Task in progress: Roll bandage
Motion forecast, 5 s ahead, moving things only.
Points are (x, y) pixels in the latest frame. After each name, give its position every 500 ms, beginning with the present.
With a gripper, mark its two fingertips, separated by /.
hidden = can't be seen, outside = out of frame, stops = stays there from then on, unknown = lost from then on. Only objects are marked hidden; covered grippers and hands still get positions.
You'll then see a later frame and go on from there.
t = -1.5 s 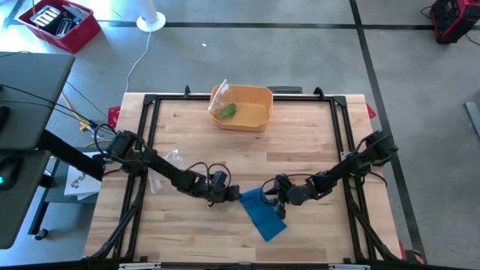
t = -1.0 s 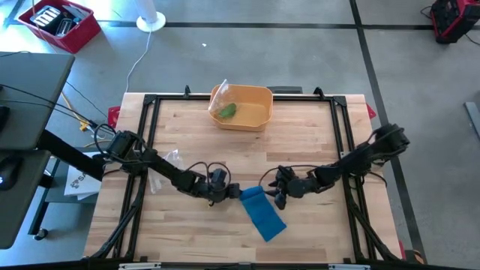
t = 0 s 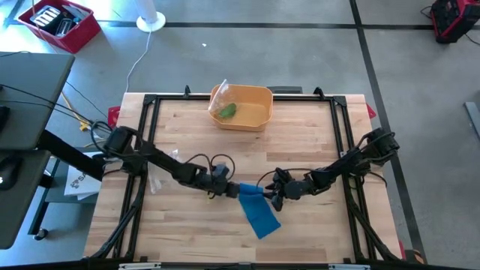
blue bandage: (259, 211) (259, 211) (260, 210) (260, 210) (260, 209) (254, 194) (253, 190) (255, 189) (257, 187) (262, 187) (255, 203)
robot's left gripper: (233, 189)/(238, 191) (234, 183)/(240, 186) (241, 187)/(247, 189) (246, 187)/(251, 189) (251, 187)/(252, 187) (244, 170)/(244, 171) (243, 169)/(243, 170) (229, 150)/(229, 151) (236, 161)/(236, 162) (248, 195)/(248, 196) (241, 237)/(241, 237)
robot's right gripper: (262, 195)/(265, 189) (262, 195)/(265, 189) (262, 195)/(265, 189) (262, 195)/(265, 189) (264, 197)/(266, 190) (273, 225)/(271, 215) (256, 216)/(254, 208) (269, 238)/(269, 238) (271, 219)/(271, 219) (272, 178)/(272, 178) (254, 167)/(254, 167)

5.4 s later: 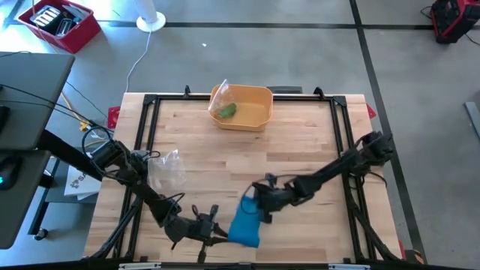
blue bandage: (247, 223) (248, 224) (256, 224) (258, 192) (258, 191) (258, 191) (258, 193) (256, 192) (255, 188) (257, 192) (256, 200)
robot's left gripper: (234, 240)/(234, 240) (239, 232)/(239, 232) (247, 224)/(247, 225) (253, 174)/(253, 175) (251, 170)/(252, 170) (250, 170)/(250, 170) (253, 181)/(253, 181) (249, 182)/(249, 183) (247, 180)/(247, 180) (246, 177)/(246, 177) (246, 191)/(246, 192)
robot's right gripper: (252, 199)/(252, 199) (258, 219)/(258, 211) (283, 226)/(283, 216) (275, 231)/(275, 221) (255, 206)/(255, 197) (262, 211)/(262, 211) (272, 231)/(272, 231) (268, 220)/(268, 220) (262, 207)/(260, 199) (269, 216)/(269, 216) (271, 210)/(271, 210)

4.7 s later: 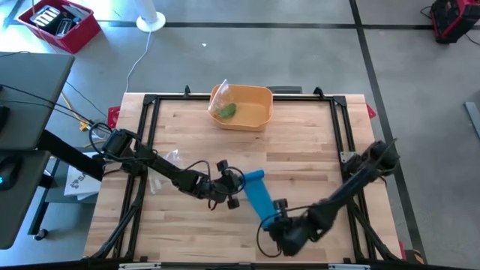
blue bandage: (259, 197) (253, 202) (247, 210) (246, 217) (253, 216) (258, 192) (258, 190) (262, 201) (264, 209) (262, 212) (259, 215)
robot's left gripper: (245, 179)/(246, 179) (244, 199)/(244, 199) (238, 222)/(238, 222) (238, 223)/(238, 223) (247, 219)/(247, 219) (254, 187)/(254, 187) (254, 186)/(255, 187) (255, 187)/(255, 187) (256, 203)/(256, 203) (255, 208)/(255, 209) (253, 218)/(253, 218)
robot's right gripper: (270, 228)/(270, 228) (271, 195)/(271, 195) (249, 192)/(249, 192) (250, 201)/(250, 195) (275, 219)/(275, 209) (262, 219)/(262, 210) (253, 201)/(253, 195) (264, 229)/(264, 229) (273, 220)/(273, 220) (265, 226)/(265, 226) (263, 199)/(263, 199)

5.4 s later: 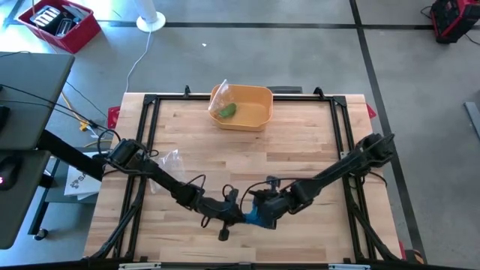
blue bandage: (257, 217) (257, 217) (257, 217) (257, 216) (258, 214) (258, 212) (258, 210) (258, 209) (259, 209) (267, 207) (274, 204)
robot's left gripper: (250, 222)/(250, 222) (247, 220)/(247, 220) (248, 219)/(248, 219) (250, 217)/(250, 217) (251, 216)/(251, 217) (251, 213)/(251, 213) (250, 213)/(250, 213) (250, 212)/(250, 213) (250, 213)/(250, 214) (251, 213)/(251, 214) (234, 202)/(234, 209)
robot's right gripper: (258, 204)/(258, 200) (254, 201)/(255, 191) (260, 220)/(260, 209) (255, 225)/(254, 214) (257, 227)/(256, 217) (266, 222)/(266, 211) (265, 216)/(266, 204) (253, 216)/(254, 205) (254, 217)/(254, 206) (256, 214)/(256, 210) (277, 205)/(277, 204)

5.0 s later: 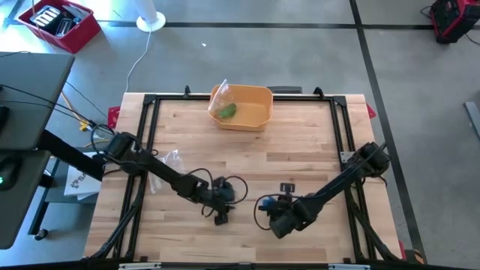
blue bandage: (274, 204) (273, 199) (271, 194) stops
clear plastic bag: (166, 171) (166, 171) (166, 171) (230, 176) (247, 176) (249, 174) (245, 170) (247, 183) (249, 188) (250, 193) (250, 194)
robot's left gripper: (234, 202)/(234, 209) (210, 187)/(213, 195) (168, 171)/(175, 175) (218, 178)/(220, 181) (234, 191)/(232, 196) (240, 186)/(238, 190) (240, 178)/(240, 178) (247, 195)/(247, 195) stops
robot's right gripper: (277, 205)/(277, 204) (274, 204)/(275, 194) (277, 202)/(279, 189) (277, 207)/(279, 194) (274, 204)/(277, 192) (274, 205)/(277, 192) (273, 206)/(276, 193) (254, 221)/(252, 209) (256, 213)/(253, 201) (254, 213)/(251, 202) (254, 207)/(250, 197)

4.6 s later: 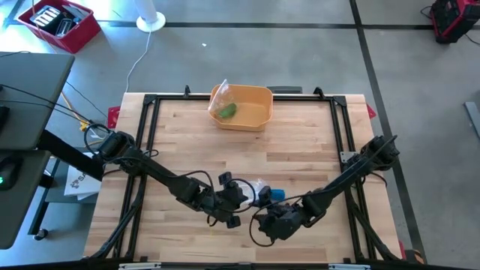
clear plastic bag: (250, 194) (250, 194) (249, 194) (249, 194) (243, 197) (236, 200) (235, 198) (235, 200) stops
robot's left gripper: (248, 197)/(248, 197) (248, 197)/(248, 197) (248, 194)/(248, 194) (245, 189)/(245, 190) (242, 190)/(242, 194) (228, 209)/(228, 214) (231, 219)/(230, 223) (235, 214)/(234, 220) (234, 211)/(232, 217) (232, 213)/(232, 213) (230, 210)/(230, 210)
robot's right gripper: (252, 215)/(249, 205) (256, 206)/(252, 196) (255, 213)/(253, 207) (253, 211)/(253, 211) (247, 212)/(247, 211) (247, 224)/(243, 216) (244, 216)/(243, 211) (242, 216)/(242, 216) (242, 217)/(242, 217) (242, 219)/(242, 219) (248, 232)/(246, 224)

